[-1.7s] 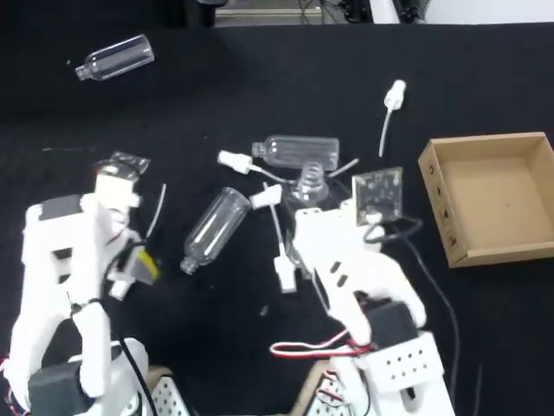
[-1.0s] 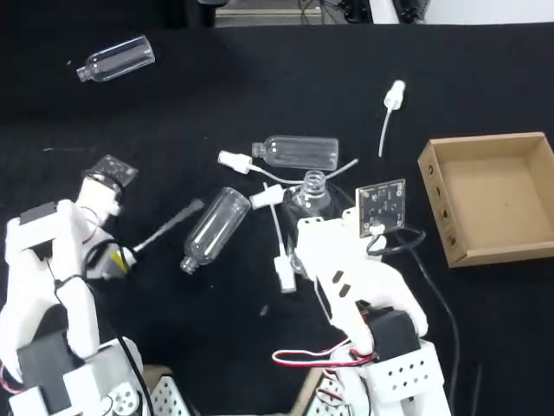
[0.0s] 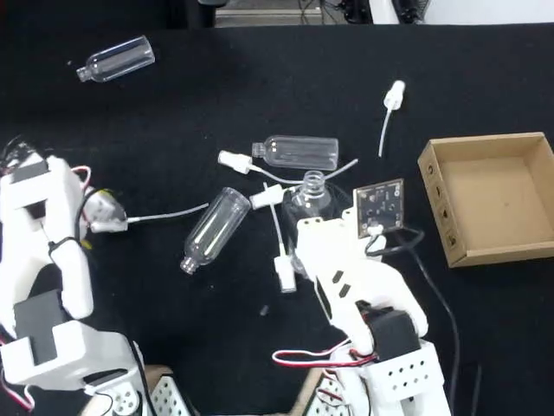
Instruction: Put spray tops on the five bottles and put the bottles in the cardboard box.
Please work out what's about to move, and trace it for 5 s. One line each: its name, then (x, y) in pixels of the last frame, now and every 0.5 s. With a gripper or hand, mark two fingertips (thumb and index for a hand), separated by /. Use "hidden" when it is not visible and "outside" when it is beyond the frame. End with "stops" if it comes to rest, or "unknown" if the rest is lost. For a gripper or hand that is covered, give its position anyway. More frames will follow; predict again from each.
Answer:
clear plastic bottle: (312, 207) (312, 207) (312, 207) (312, 207) (312, 207) (309, 207) (298, 204) (297, 202) stops
clear plastic bottle: (117, 59) (117, 59) (117, 59) (141, 76) (174, 109) (173, 151) stops
white spray top with tube: (143, 219) (143, 220) (139, 233) (143, 241) (148, 246) (143, 243) (142, 216) (197, 169) (251, 122) (288, 108) (299, 145)
left gripper: (88, 249)/(109, 213) (102, 252)/(119, 212) (104, 246)/(117, 219) (110, 235)/(127, 217) (117, 228)/(140, 212) (119, 223)/(138, 209) (122, 180)/(140, 171) (182, 129)/(207, 128) (241, 77)/(274, 84) (281, 64)/(317, 76) (293, 107)/(325, 122)
right gripper: (287, 192)/(333, 186) (287, 192)/(332, 186) (287, 192)/(332, 185) (287, 192)/(332, 185) (287, 192)/(332, 185) (284, 192)/(329, 185) (271, 190)/(316, 180) (270, 185)/(314, 175) (268, 180)/(312, 170) stops
human hand: outside outside (6, 86)/(21, 72) (89, 91)/(94, 71) (140, 106)/(147, 82) (134, 134)/(150, 107) outside outside outside outside outside

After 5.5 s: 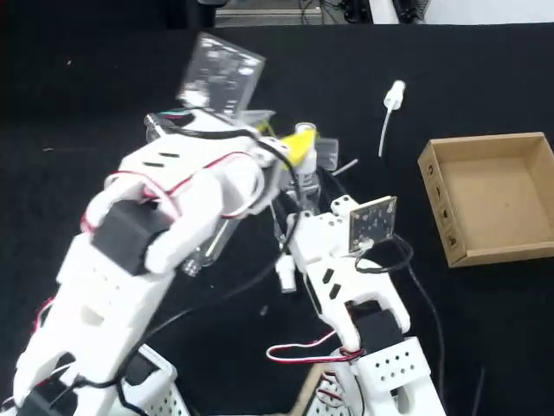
clear plastic bottle: (300, 194) (403, 168) (505, 141) (532, 153) (529, 155) (525, 157) (526, 159) (527, 161) (527, 163) hidden hidden
white spray top with tube: (302, 170) (412, 141) (522, 112) (546, 132) (542, 138) (538, 139) (540, 142) (541, 145) (542, 148) hidden hidden
left gripper: (274, 113)/(315, 129) (235, 145)/(274, 152) (196, 177)/(233, 174) (199, 183)/(232, 184) (199, 180)/(232, 181) (199, 180)/(232, 181) (199, 180)/(232, 181) (199, 180)/(232, 181) (199, 180)/(232, 181) (195, 184)/(228, 184) (172, 197)/(205, 193)
right gripper: (274, 175)/(319, 167) (380, 141)/(424, 143) (486, 107)/(530, 119) (524, 118)/(552, 137) (521, 119)/(552, 138) (516, 124)/(551, 143) (520, 124)/(552, 147) (522, 124)/(552, 153) (522, 128)/(552, 157) (524, 131)/(551, 152) (463, 164)/(504, 158)

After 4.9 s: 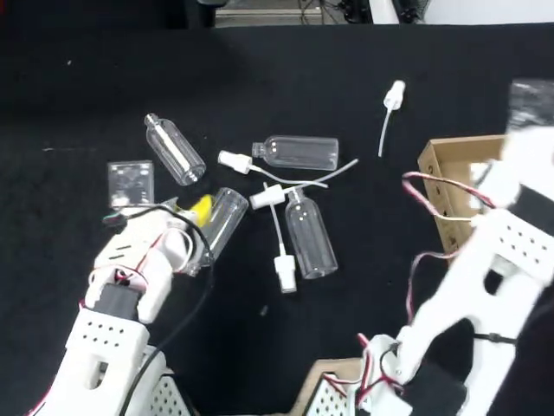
clear plastic bottle: (297, 153) (297, 153) (297, 153) (319, 152) (342, 152) (364, 152) (399, 197) (404, 221) (409, 246) (410, 227) (410, 199)
left gripper: (177, 198)/(210, 195) (152, 196)/(183, 186) (151, 192)/(181, 182) (151, 191)/(181, 181) (151, 190)/(181, 181) (151, 189)/(182, 180) (151, 189)/(182, 180) (151, 189)/(182, 180) (151, 189)/(182, 180) (163, 189)/(193, 182) (178, 189)/(208, 185)
right gripper: (495, 165)/(541, 165) (333, 160)/(357, 130) (299, 173)/(309, 133) (316, 168)/(333, 137) (333, 162)/(356, 142) (351, 157)/(380, 146) (387, 201)/(416, 191) (392, 219)/(422, 212) (398, 237)/(428, 234) (396, 218)/(431, 216) (393, 190)/(432, 187)

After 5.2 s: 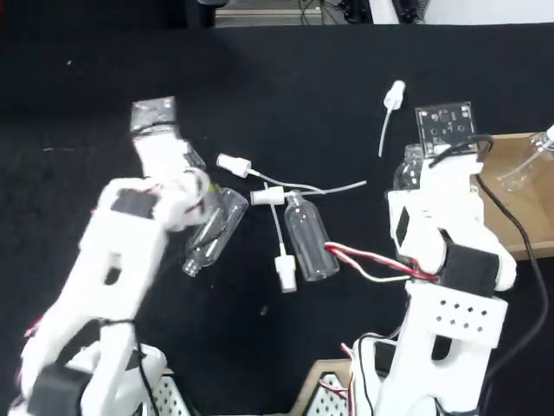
clear plastic bottle: (410, 187) (426, 199) (435, 206) (435, 206) (435, 207) (433, 208) (432, 210) (432, 210) (432, 210) (411, 197) (390, 184)
clear plastic bottle: (310, 237) (310, 237) (309, 236) (311, 236) (312, 237) (312, 237) (312, 237) (311, 239) (310, 241) (310, 245) (309, 249)
white spray top with tube: (304, 192) (304, 192) (303, 191) (299, 186) (296, 186) (294, 191) (293, 195) (290, 201) (287, 210) (270, 173) (254, 135)
white spray top with tube: (280, 243) (280, 243) (280, 241) (278, 241) (276, 241) (275, 241) (274, 242) (273, 242) (271, 243) (260, 248) (249, 253)
left gripper: (183, 189)/(214, 186) (231, 201)/(259, 196) (261, 207)/(285, 191) (260, 202)/(275, 175) (257, 200)/(268, 173) (256, 200)/(265, 174) (255, 199)/(263, 176) (251, 203)/(261, 183) (245, 210)/(258, 191) (239, 156)/(260, 144) (233, 103)/(263, 98)
right gripper: (391, 179)/(433, 176) (409, 192)/(449, 189) (420, 199)/(459, 198) (420, 199)/(459, 198) (419, 200)/(458, 198) (418, 201)/(457, 200) (416, 203)/(455, 201) (416, 203)/(455, 201) (416, 203)/(455, 201) (392, 190)/(434, 188) (368, 178)/(412, 175)

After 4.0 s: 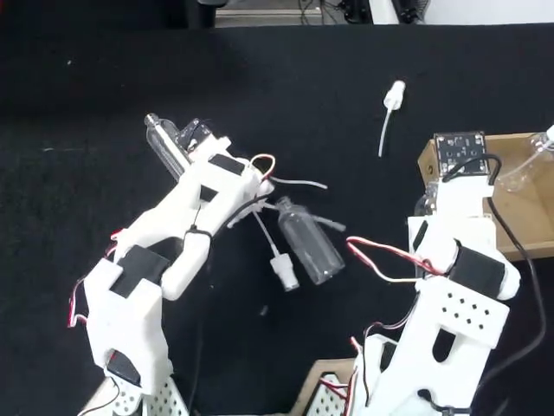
clear plastic bottle: (432, 210) (411, 197) (390, 184) (361, 176) (313, 181) (313, 181) (313, 181) (313, 181) (313, 181) (313, 181) (421, 178)
clear plastic bottle: (310, 241) (310, 245) (309, 249) (307, 253) (301, 258) stops
white spray top with tube: (287, 210) (270, 173) (254, 135) (242, 95) (249, 55) (276, 71) (302, 87) (317, 113) (314, 152) (315, 159) (429, 152)
white spray top with tube: (271, 243) (260, 248) (249, 253) (240, 257) stops
left gripper: (245, 210)/(258, 191) (239, 156)/(260, 144) (233, 103)/(263, 98) (224, 49)/(263, 49) (217, 8)/(262, 5) (251, 18)/(295, 20) (285, 28)/(329, 36) (302, 52)/(345, 63) (294, 97)/(336, 110) (258, 90)/(299, 98) (217, 119)/(258, 124)
right gripper: (416, 203)/(455, 201) (392, 190)/(434, 188) (368, 178)/(412, 175) (336, 169)/(383, 165) (287, 173)/(336, 165) (287, 173)/(336, 165) (287, 173)/(336, 165) (287, 173)/(336, 165) (287, 173)/(336, 165) (287, 173)/(336, 165) (392, 159)/(447, 165)

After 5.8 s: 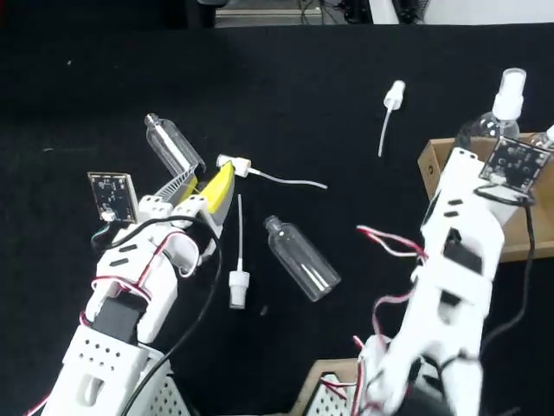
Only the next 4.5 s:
clear plastic bottle: (488, 146) (489, 143) (488, 150) (486, 154) (489, 155) (488, 156) (487, 156) (486, 157) (486, 158) hidden
white spray top with tube: (499, 121) (502, 120) (502, 131) (500, 135) (505, 137) hidden hidden hidden (501, 143) hidden
left gripper: (198, 164)/(232, 161) (200, 170)/(231, 169) (200, 170)/(231, 169) (200, 170)/(231, 169) (200, 170)/(231, 169) (200, 170)/(231, 170) (200, 171)/(231, 170) (200, 173)/(231, 172) (199, 179)/(231, 178) (167, 185)/(199, 180)
right gripper: (466, 124)/(514, 135) (470, 122)/(511, 133) (472, 130)/(510, 142) (471, 134)/(507, 146) (473, 135)/(519, 153) (478, 127)/(526, 147) (484, 118)/(532, 140) (490, 116)/(539, 138) (498, 140)/(549, 152) (463, 161)/(517, 162)

